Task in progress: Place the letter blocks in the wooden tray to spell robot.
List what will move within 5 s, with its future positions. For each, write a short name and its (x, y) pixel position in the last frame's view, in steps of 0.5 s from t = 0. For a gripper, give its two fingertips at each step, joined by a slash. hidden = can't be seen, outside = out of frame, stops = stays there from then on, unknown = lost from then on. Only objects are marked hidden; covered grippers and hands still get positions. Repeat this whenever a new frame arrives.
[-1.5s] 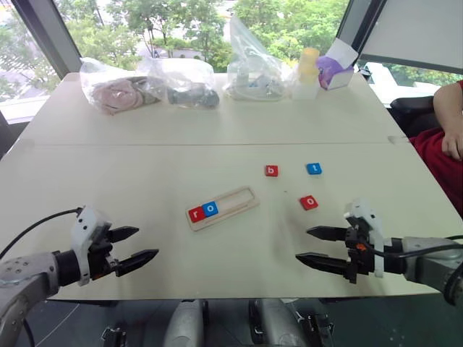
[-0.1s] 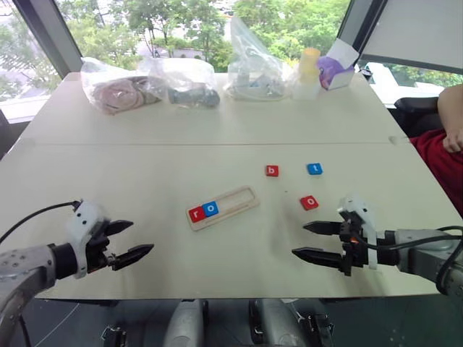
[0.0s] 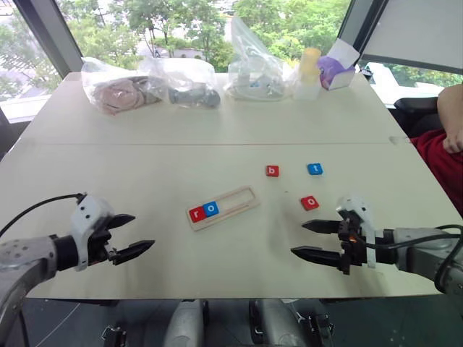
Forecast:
wooden tray: (223, 208) (224, 208) (225, 208) (227, 211) (231, 218) stops
red letter r block: (197, 214) (198, 214) (200, 215) (200, 216) (204, 216) (208, 216) (206, 218) stops
blue letter o block: (211, 209) (212, 209) (213, 209) (215, 212) (220, 215) stops
red letter b block: (271, 171) (272, 171) (273, 171) (272, 171) (272, 171) (270, 171) (269, 171) hidden (265, 168) (286, 160) (317, 209)
left gripper: (135, 218)/(155, 241) (164, 213)/(179, 238) (192, 207)/(203, 236) (198, 206)/(207, 233) (206, 205)/(207, 232) (208, 205)/(206, 233) (189, 197)/(193, 228) (174, 186)/(184, 217) (177, 187)/(188, 217) (185, 192)/(196, 223) (206, 193)/(214, 226)
right gripper: (302, 225)/(290, 249) (289, 220)/(276, 246) (276, 216)/(261, 242) (285, 208)/(268, 232) (298, 200)/(278, 220) (298, 186)/(276, 201) (288, 166)/(263, 174) (278, 167)/(255, 171) (273, 168)/(257, 170) (292, 161)/(278, 165) (325, 208)/(309, 210)

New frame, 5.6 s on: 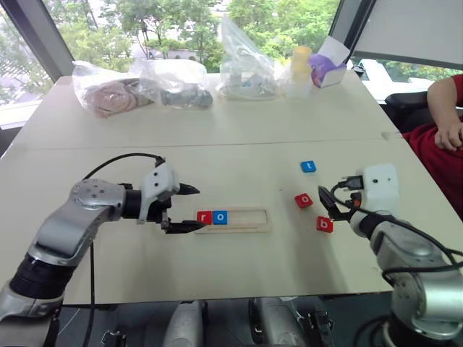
red letter b block: (325, 224) (325, 224) (324, 222) (289, 219) (246, 216) (239, 214) (238, 214) (238, 215) stops
left gripper: (200, 192)/(207, 224) (217, 202)/(217, 240) (208, 204)/(209, 241) (192, 205)/(196, 240) (178, 205)/(185, 239) (177, 203)/(185, 236) (177, 201)/(186, 233) (178, 199)/(186, 230) (181, 194)/(191, 225) (191, 190)/(200, 222) (203, 189)/(211, 221)
right gripper: (350, 183)/(319, 187) (333, 210)/(322, 240) (320, 214)/(317, 229) (285, 211)/(284, 227) (242, 208)/(243, 225) (235, 205)/(234, 226) (233, 200)/(231, 229) (232, 204)/(229, 235) (255, 179)/(243, 204) (279, 170)/(262, 187) (293, 185)/(276, 195)

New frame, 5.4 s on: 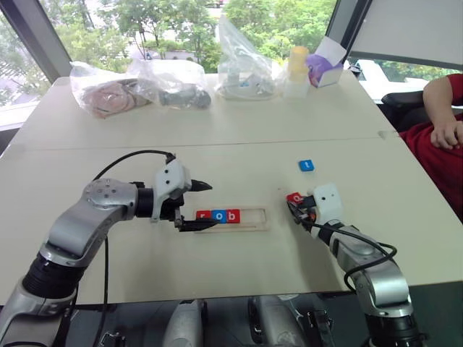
red letter o block: (295, 200) (303, 203) (311, 208) (318, 213) (312, 211) (275, 204) (256, 209) (250, 214) stops
left gripper: (213, 188)/(220, 221) (212, 188)/(218, 222) (211, 188)/(216, 223) (205, 189)/(211, 223) (194, 187)/(201, 220) (192, 191)/(199, 223) (195, 189)/(201, 221) (197, 189)/(204, 221) (198, 189)/(205, 221) (198, 189)/(205, 221) (199, 193)/(208, 225)
right gripper: (304, 197)/(288, 202) (313, 196)/(300, 209) (323, 195)/(313, 218) (327, 200)/(323, 231) (316, 204)/(313, 221) (277, 197)/(275, 212) (257, 201)/(256, 217) (251, 205)/(250, 221) (249, 202)/(248, 224) (251, 191)/(250, 224) (251, 191)/(247, 223)

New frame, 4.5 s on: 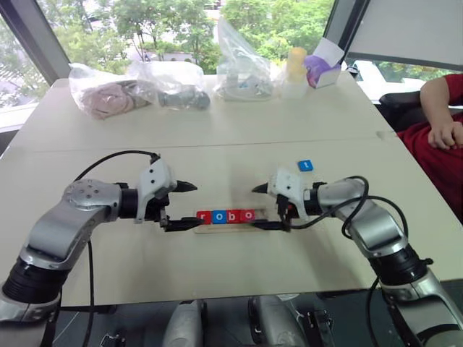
blue letter t block: (305, 166) (305, 166) (305, 166) (307, 166) (307, 165) (305, 163) (310, 205) (309, 208) (309, 208) (308, 207) (284, 206)
left gripper: (198, 189)/(205, 221) (199, 193)/(208, 225) (200, 195)/(210, 228) (210, 173)/(220, 204) (216, 181)/(222, 214) (216, 169)/(226, 201) (226, 186)/(232, 220) (216, 188)/(220, 220) (193, 187)/(199, 220) (186, 177)/(194, 209) (183, 182)/(191, 213)
right gripper: (251, 191)/(250, 224) (251, 191)/(247, 223) (252, 193)/(247, 224) (310, 147)/(284, 162) (315, 159)/(291, 165) (313, 162)/(297, 165) (317, 205)/(300, 205) (328, 172)/(300, 179) (315, 189)/(305, 218) (305, 200)/(302, 218) (284, 199)/(281, 214)

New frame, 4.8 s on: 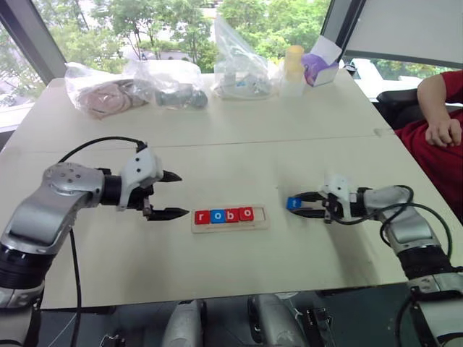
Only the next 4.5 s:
blue letter t block: (294, 203) (269, 211) (261, 212) (261, 208) (261, 209) (259, 212) (257, 214) (257, 215) (256, 218) (256, 220)
left gripper: (182, 179)/(190, 211) (184, 185)/(192, 217) (182, 185)/(191, 216) (181, 186)/(190, 216) (180, 187)/(190, 217) (179, 187)/(188, 217) (178, 186)/(187, 216) (178, 188)/(187, 217) stops
right gripper: (294, 196)/(290, 210) (268, 204)/(267, 219) (259, 204)/(259, 221) (259, 200)/(259, 216) (259, 201)/(259, 217) (257, 204)/(256, 220) (253, 204)/(253, 223) (257, 186)/(252, 212) (260, 178)/(252, 206) (260, 181)/(252, 209)

